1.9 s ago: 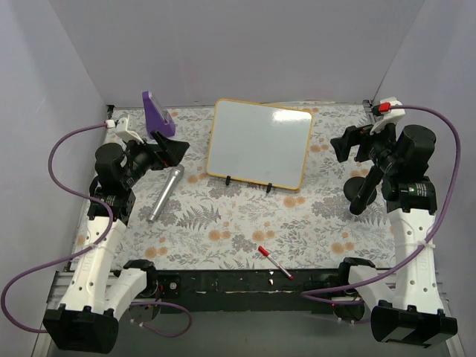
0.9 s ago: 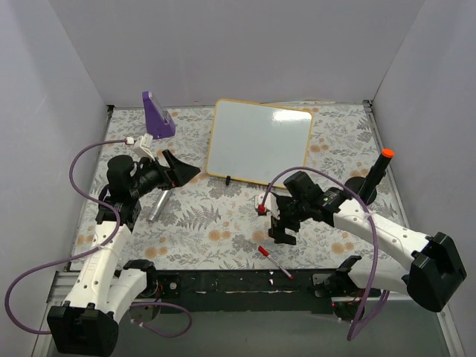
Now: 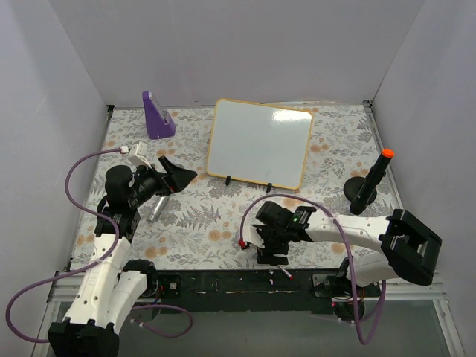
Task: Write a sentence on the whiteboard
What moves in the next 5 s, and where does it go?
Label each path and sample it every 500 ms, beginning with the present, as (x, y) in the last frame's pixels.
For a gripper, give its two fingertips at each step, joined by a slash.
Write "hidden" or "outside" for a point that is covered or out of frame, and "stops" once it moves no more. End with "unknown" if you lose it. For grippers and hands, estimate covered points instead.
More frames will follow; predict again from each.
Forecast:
white marker pen: (277, 265) (286, 249) (293, 235) (292, 224) (281, 218) (275, 216) (275, 216) (274, 216) (264, 202) (261, 194) (263, 197)
red marker cap: hidden hidden (274, 232) (274, 220) (265, 214) (258, 213) (257, 214) (256, 215) (243, 204) (238, 199) (242, 201)
robot's left gripper: (179, 176)/(196, 172) (179, 177)/(196, 173) (191, 186)/(204, 184) (224, 214)/(235, 209) (242, 222)/(249, 216) (254, 221)/(259, 218) (260, 220)/(262, 218) (259, 220)/(260, 220) (243, 204)/(244, 206) (244, 201)/(244, 203) (248, 202)/(249, 204)
robot's right gripper: (271, 265)/(268, 244) (275, 252)/(274, 241) (286, 232)/(286, 230) (283, 226)/(283, 224) (269, 212)/(269, 210) (265, 217)/(265, 215) (263, 218)/(263, 216) (266, 221)/(265, 210) (279, 182)/(279, 165) (274, 207)/(269, 191) (268, 202)/(265, 197)

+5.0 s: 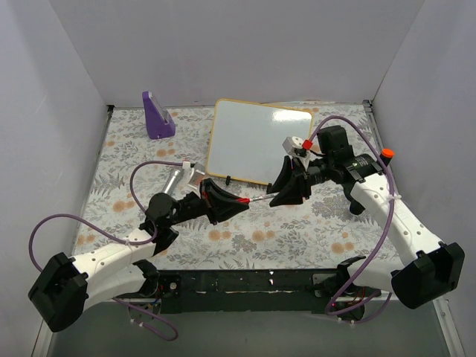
white marker pen: (263, 197) (261, 199) (271, 201) (278, 204) (278, 205) (279, 204) (275, 214) (273, 222) (273, 222) (271, 216) (265, 199)
red marker cap: (242, 201) (240, 202) (229, 208) hidden hidden (192, 207) hidden hidden hidden hidden hidden
robot's left gripper: (248, 202)/(249, 204) (245, 203)/(246, 206) (228, 199)/(230, 201) (214, 220)/(216, 220) (188, 212)/(197, 206) (199, 207)/(220, 203) (248, 213)/(253, 229) (260, 224)/(262, 240) (266, 229)/(267, 236) (266, 231)/(266, 232) (259, 213)/(259, 215)
robot's right gripper: (268, 203)/(265, 196) (266, 198)/(266, 197) (278, 199)/(278, 198) (284, 206)/(284, 205) (284, 205)/(284, 203) (285, 205)/(285, 204) (278, 221)/(278, 220) (275, 222)/(274, 220) (274, 223)/(274, 222) (275, 225)/(271, 212) (274, 194)/(271, 178)

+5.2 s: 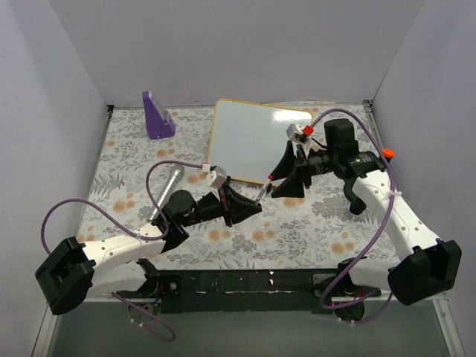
white marker pen: (263, 192) (268, 181) (272, 186) (273, 188) (274, 190) (274, 191) (283, 174) (295, 176) stops
robot's left gripper: (261, 206)/(262, 208) (268, 197)/(269, 198) (269, 201)/(270, 203) (268, 204)/(269, 206) (268, 206)/(269, 207) (266, 203)/(269, 209) (221, 157)/(235, 169) (203, 139)/(214, 138) (203, 139)/(210, 139) (214, 134)/(217, 134) (222, 131)/(222, 131)
robot's right gripper: (270, 194)/(267, 179) (262, 193)/(258, 182) (263, 198)/(260, 190) (264, 200)/(261, 193) (262, 200)/(261, 198) (262, 200)/(261, 198) (279, 171)/(279, 169) (290, 175)/(290, 173) stops

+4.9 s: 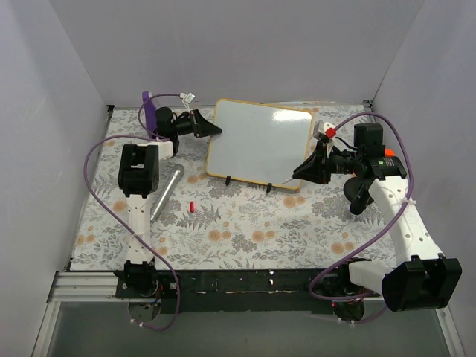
yellow-framed whiteboard: (259, 144) (259, 142) (257, 136) (254, 131) (255, 127) (253, 124) (253, 125) (257, 132) (254, 138) (252, 141) (252, 142)
robot's left gripper: (221, 131)/(222, 131) (222, 129)/(222, 129) (223, 113)/(223, 113) (222, 105)/(222, 105) (227, 96)/(228, 96) (227, 91)/(228, 91) (228, 93)/(228, 93) (226, 105)/(226, 105) (217, 118)/(217, 118) (213, 126)/(213, 126) (211, 131)/(211, 131)

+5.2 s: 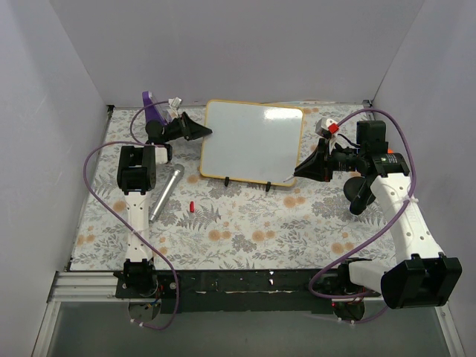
white marker pen: (297, 174) (297, 174) (297, 174) (298, 175) (298, 175) (300, 172) (305, 172) (310, 176) (314, 180) (306, 182) (282, 183)
yellow-framed whiteboard: (251, 143) (251, 143) (252, 142) (251, 138) (247, 129) (251, 116) (267, 130) (270, 166) (265, 190) (266, 201) (266, 209)
wire easel stand with black feet: (248, 175) (248, 175) (248, 175) (249, 175) (249, 174) (249, 173) hidden hidden hidden (252, 153) (252, 153)
robot's left gripper: (211, 132)/(211, 131) (213, 128)/(212, 128) (218, 128)/(217, 127) (219, 124)/(218, 124) (216, 102)/(217, 102) (219, 89)/(219, 89) (227, 95)/(227, 95) (231, 150)/(232, 150) (229, 174)/(230, 174) (230, 183)/(231, 183) (229, 191)/(230, 191)
robot's right gripper: (294, 171)/(294, 169) (294, 171)/(294, 169) (294, 172)/(294, 170) (294, 172)/(294, 170) (295, 172)/(295, 170) (295, 173)/(296, 171) (301, 166)/(301, 163) (305, 177)/(305, 174) (310, 178)/(311, 175) (310, 179)/(311, 176) (278, 183)/(279, 181)

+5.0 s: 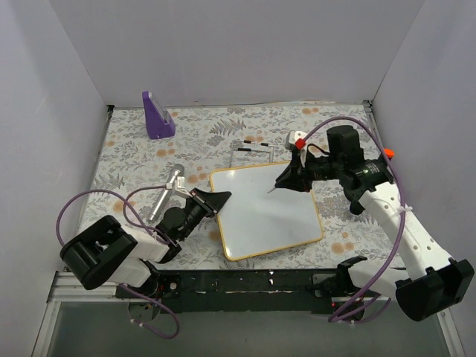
white marker pen: (281, 183) (272, 179) (270, 176) (269, 167) (276, 160) (281, 159) (279, 168) (278, 172) stops
yellow-framed whiteboard: (266, 210) (271, 210) (272, 209) (275, 205) (276, 201) stops
robot's left gripper: (229, 192)/(230, 192) (233, 191)/(234, 191) (237, 189)/(237, 189) (237, 187)/(237, 187) (243, 178)/(244, 178) (239, 184)/(240, 183) stops
robot's right gripper: (275, 183)/(275, 181) (263, 179)/(263, 177) (261, 177)/(262, 175) (260, 166)/(261, 164) (268, 158)/(269, 156) (271, 158)/(273, 156) (271, 168)/(272, 166) (272, 171)/(272, 169) stops

